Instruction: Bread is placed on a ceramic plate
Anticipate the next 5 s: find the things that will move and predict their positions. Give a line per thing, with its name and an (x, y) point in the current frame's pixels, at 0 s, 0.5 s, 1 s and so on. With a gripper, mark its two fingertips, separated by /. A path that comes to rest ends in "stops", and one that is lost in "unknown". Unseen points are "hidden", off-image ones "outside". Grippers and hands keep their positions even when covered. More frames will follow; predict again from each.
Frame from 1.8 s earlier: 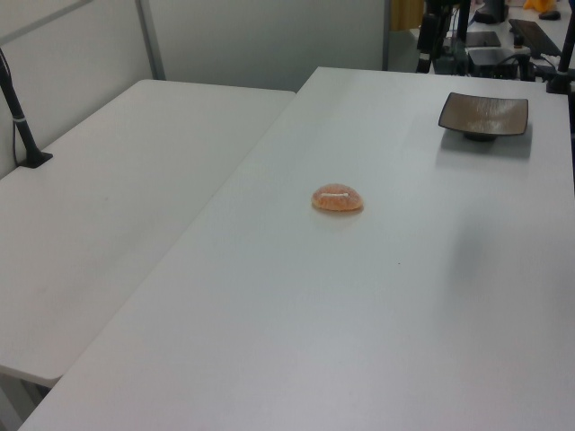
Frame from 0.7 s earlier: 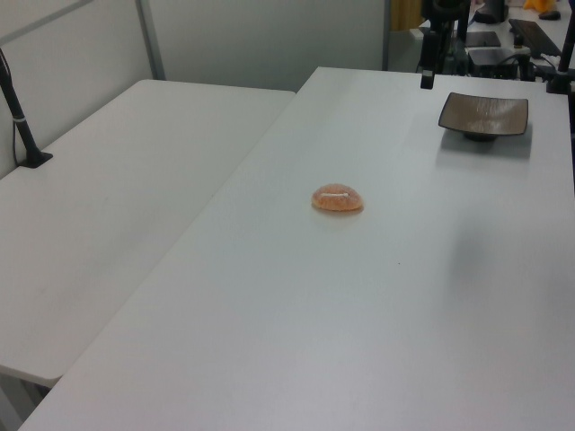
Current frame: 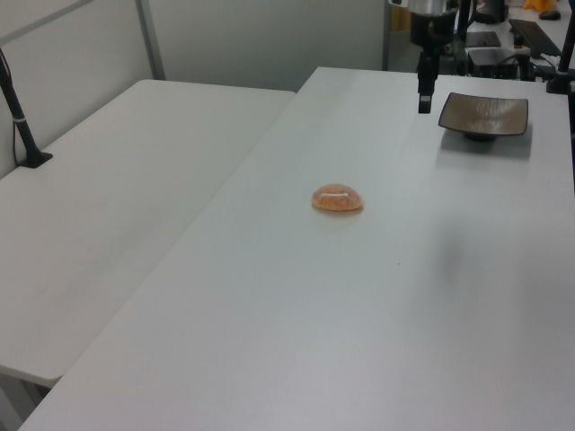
bread roll: (337, 198) (337, 198) (337, 198) (337, 198) (337, 198) (337, 198) (337, 197) (337, 196) (339, 193) (358, 167) (402, 115)
gripper: (426, 96)/(423, 113) (391, 115)/(389, 133) (363, 135)/(359, 154) (347, 156)/(343, 176) (343, 172)/(338, 193) (346, 181)/(341, 202) (339, 181)/(333, 202) (337, 188)/(334, 203) (335, 194)/(333, 199) (352, 171)/(351, 175) (396, 118)/(395, 121)

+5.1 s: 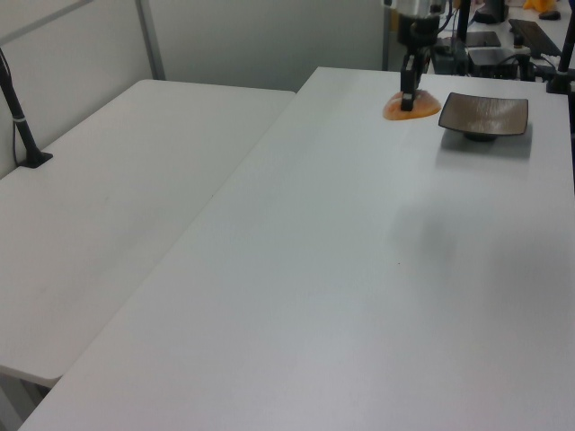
bread roll: (411, 105) (451, 76) (476, 64) (475, 79) (477, 95) (483, 108) (485, 116) stops
gripper: (407, 109)/(405, 111) (448, 78)/(447, 80) (473, 66)/(474, 68) (476, 78)/(478, 80) (471, 96)/(472, 99) (482, 108)/(484, 111) (483, 113)/(486, 118) (481, 104)/(490, 117) (487, 70)/(495, 80) (485, 17)/(487, 23) (466, 21)/(456, 26)

